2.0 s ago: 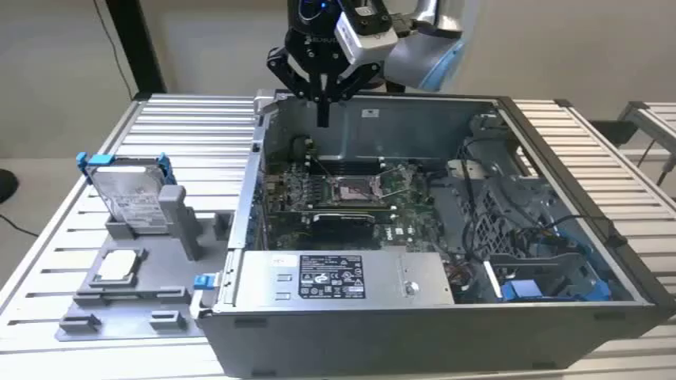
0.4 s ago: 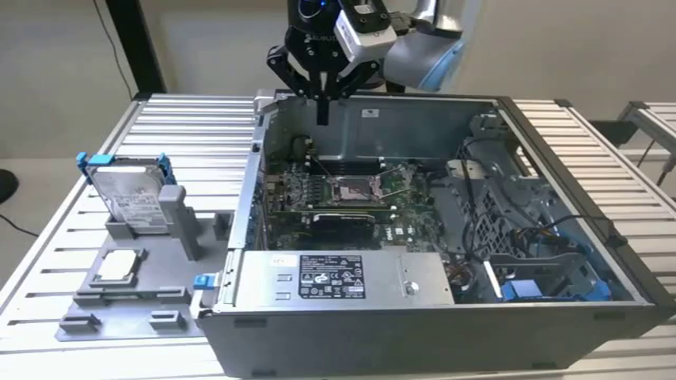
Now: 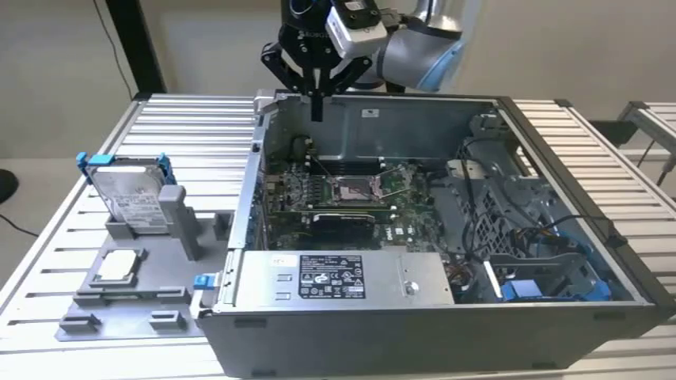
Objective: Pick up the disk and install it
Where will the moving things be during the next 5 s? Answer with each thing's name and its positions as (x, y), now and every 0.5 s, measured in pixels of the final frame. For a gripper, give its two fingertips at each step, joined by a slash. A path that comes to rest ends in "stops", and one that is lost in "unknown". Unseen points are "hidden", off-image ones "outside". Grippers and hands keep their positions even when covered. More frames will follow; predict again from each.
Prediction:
gripper: (320, 117)/(320, 117) (304, 115)/(304, 115) (291, 115)/(291, 115) (279, 115)/(279, 115) (266, 115)/(266, 115) (249, 115)/(249, 115) (231, 115)/(231, 115) (213, 116)/(213, 116) (194, 120)/(194, 120) (173, 128)/(173, 128) (154, 130)/(154, 130)

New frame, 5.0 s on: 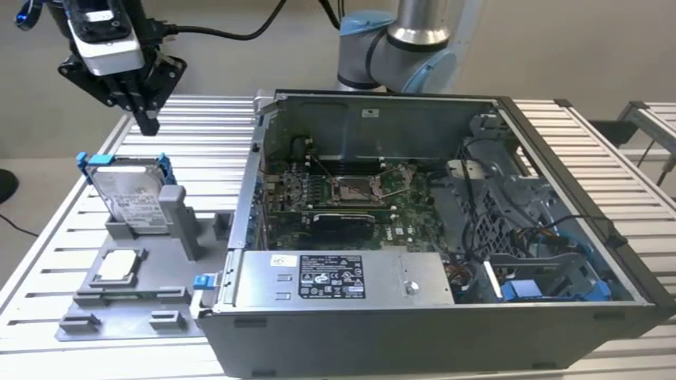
gripper: (154, 130)/(154, 130) (135, 131)/(135, 131) (116, 132)/(116, 132) (106, 134)/(106, 134) (100, 135)/(100, 135) (89, 134)/(89, 134) (78, 133)/(78, 133) (73, 133)/(73, 133) stops

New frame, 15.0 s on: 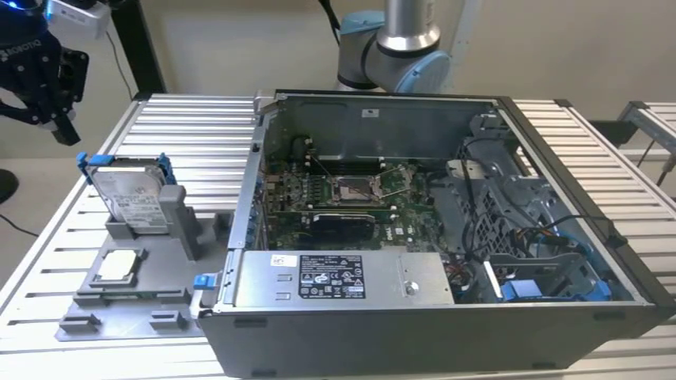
gripper: (68, 140)/(68, 140) (71, 140)/(71, 140) (72, 140)/(72, 140) (74, 139)/(74, 139) (74, 139)/(74, 139) (77, 139)/(77, 139) (84, 138)/(84, 138) stops

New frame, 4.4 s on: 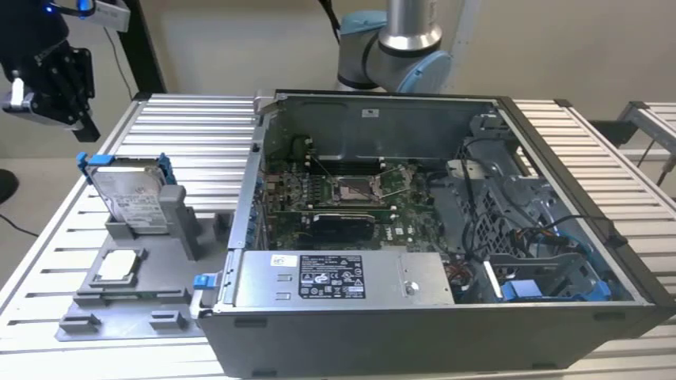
gripper: (89, 137)/(89, 137) (88, 138)/(88, 138) (87, 139)/(87, 139) (97, 110)/(66, 154) (96, 110)/(66, 154) (97, 110)/(66, 154) (97, 110)/(66, 154) (99, 116)/(69, 159) (102, 120)/(73, 162) (103, 124)/(75, 165) (101, 129)/(73, 169)

